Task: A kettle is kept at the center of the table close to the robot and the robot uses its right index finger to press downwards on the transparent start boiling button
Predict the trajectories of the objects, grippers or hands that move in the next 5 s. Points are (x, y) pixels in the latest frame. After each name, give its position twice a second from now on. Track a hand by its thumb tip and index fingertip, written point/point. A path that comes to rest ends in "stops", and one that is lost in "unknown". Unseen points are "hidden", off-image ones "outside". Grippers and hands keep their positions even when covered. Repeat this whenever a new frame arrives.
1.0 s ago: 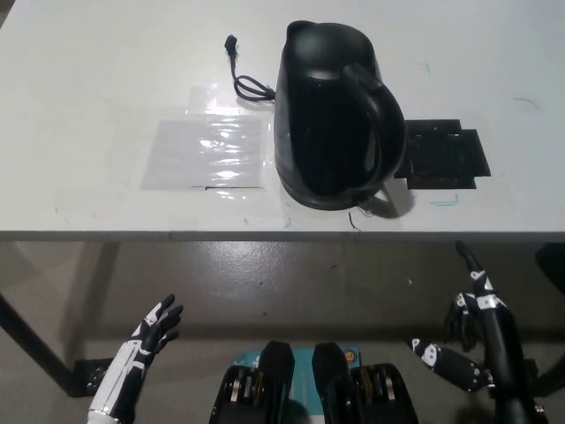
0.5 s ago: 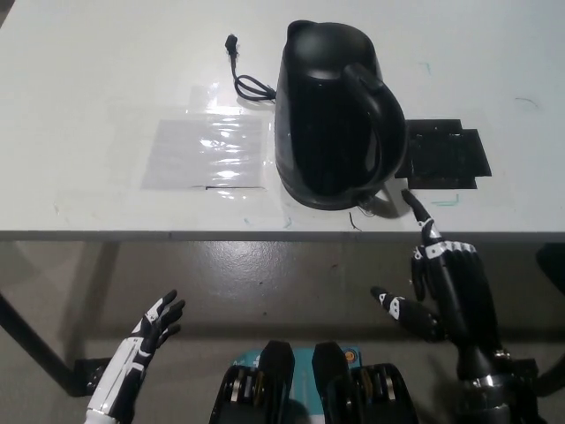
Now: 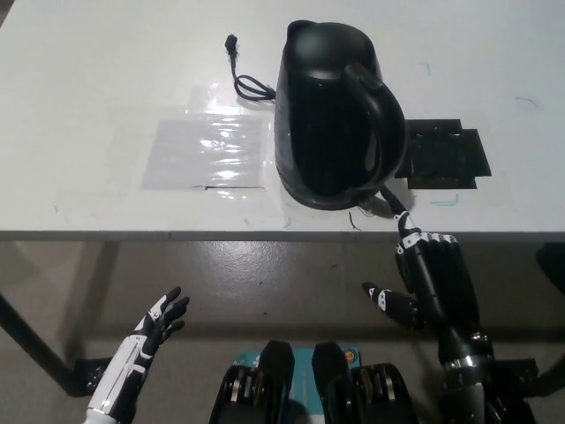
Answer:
right robot hand: (364, 285)/(382, 189) (361, 289)/(371, 198) (361, 284)/(368, 198) (360, 285)/(362, 201) (359, 291)/(360, 201) (359, 288)/(361, 199) (358, 284)/(363, 198) (360, 280)/(368, 199) (357, 281)/(375, 193) (372, 331)/(402, 226) (433, 344)/(503, 241)

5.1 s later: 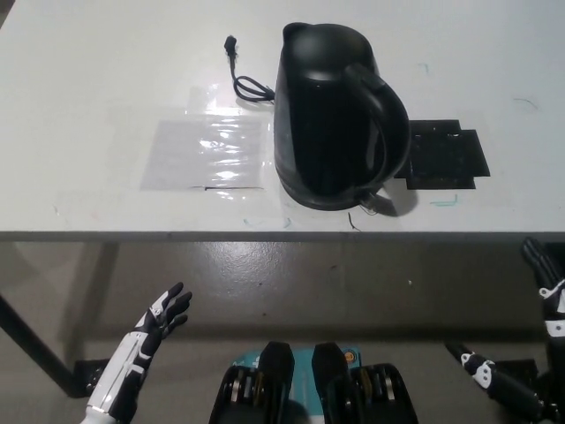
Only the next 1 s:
right robot hand: (447, 344)/(527, 243) (429, 353)/(501, 260) (419, 359)/(482, 267)

